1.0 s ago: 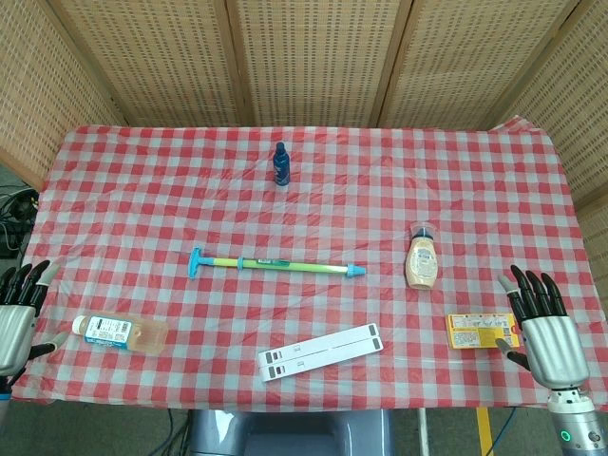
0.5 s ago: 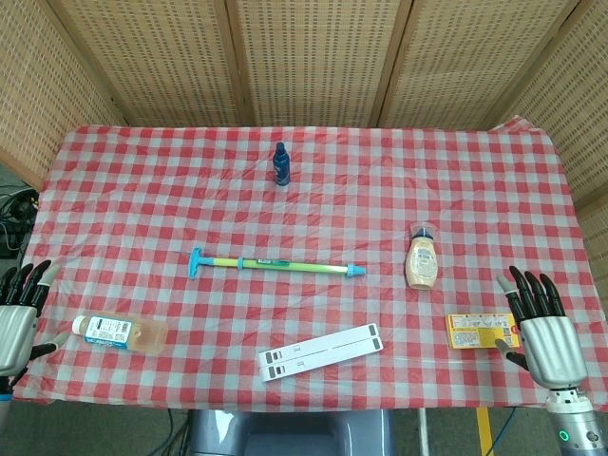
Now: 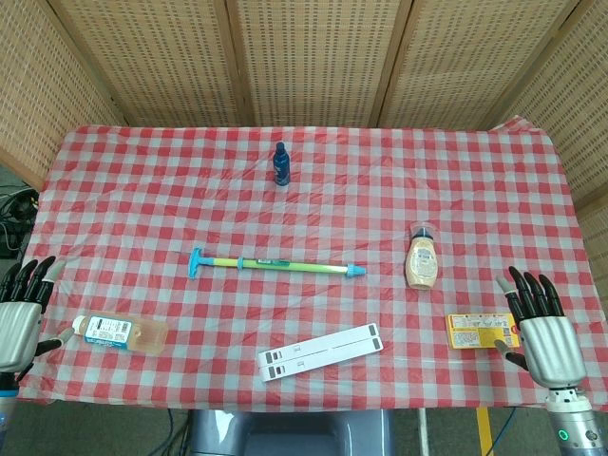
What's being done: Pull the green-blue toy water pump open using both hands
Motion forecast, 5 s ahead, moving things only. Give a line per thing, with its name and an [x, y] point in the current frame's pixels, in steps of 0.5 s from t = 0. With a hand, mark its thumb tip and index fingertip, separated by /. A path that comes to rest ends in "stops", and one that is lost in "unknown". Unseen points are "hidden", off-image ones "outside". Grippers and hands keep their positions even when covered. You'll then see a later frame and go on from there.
green-blue toy water pump: [274, 265] [274, 265] [274, 265] [274, 265] [274, 265] [274, 265] [275, 263] [272, 253] [243, 243] [236, 244] [240, 248]
left robot hand: [71, 331]/[64, 262] [119, 285]/[121, 228] [167, 269]/[175, 239] [193, 269]/[201, 243] [207, 268]/[215, 247] [213, 269]/[221, 249] [218, 268]/[224, 251] [209, 259]/[216, 241] [177, 253]/[182, 233] [169, 252]/[174, 233] [175, 257]/[181, 237]
right robot hand: [497, 342]/[499, 278] [499, 340]/[502, 276] [501, 338]/[505, 273] [503, 336]/[507, 272] [505, 334]/[512, 270] [506, 333]/[513, 269] [505, 333]/[512, 269] [502, 334]/[506, 271] [470, 324]/[470, 260] [420, 298]/[414, 252] [385, 297]/[374, 255]

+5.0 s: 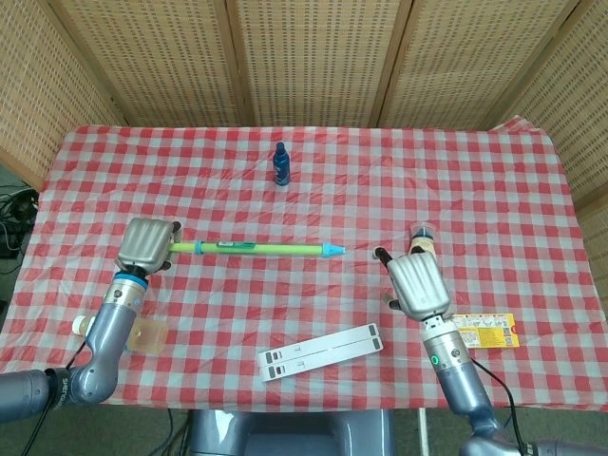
green-blue toy water pump: [239, 248] [256, 255] [266, 260] [269, 262] [270, 265] [272, 265] [278, 262] [281, 255] [281, 254] [280, 256] [273, 241]
left robot hand: [174, 256]/[180, 237] [189, 260]/[195, 242] [198, 264]/[205, 245] [200, 266]/[207, 247] [201, 267]/[208, 248] [199, 268]/[205, 249] [181, 267]/[187, 248] [164, 261]/[169, 242] [156, 261]/[161, 242] [153, 263]/[160, 243] [152, 271]/[159, 229]
right robot hand: [387, 297]/[375, 255] [366, 289]/[357, 255] [354, 287]/[347, 261] [349, 285]/[343, 260] [349, 286]/[344, 263] [359, 282]/[354, 262] [386, 276]/[382, 255] [407, 270]/[404, 248] [414, 267]/[412, 245] [412, 270]/[410, 247] [415, 278]/[413, 234]

